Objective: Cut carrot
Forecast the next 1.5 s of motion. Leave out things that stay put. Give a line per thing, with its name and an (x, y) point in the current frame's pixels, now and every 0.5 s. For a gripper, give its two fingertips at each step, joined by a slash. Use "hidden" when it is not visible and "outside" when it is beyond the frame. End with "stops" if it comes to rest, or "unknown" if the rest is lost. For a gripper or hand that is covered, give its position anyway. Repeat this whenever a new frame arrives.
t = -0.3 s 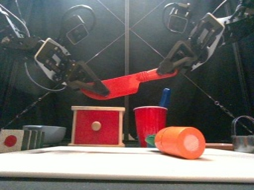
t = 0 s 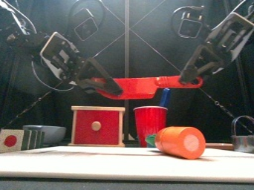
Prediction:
red plastic knife: (144, 87) (161, 86) (173, 98) (177, 111)
left gripper: (121, 94)/(118, 92) (142, 98)/(138, 96) (152, 112)/(147, 110) (155, 124)/(150, 121)
right gripper: (181, 82)/(180, 80) (202, 70)/(199, 67) (219, 82)/(215, 79) (224, 97)/(219, 94)

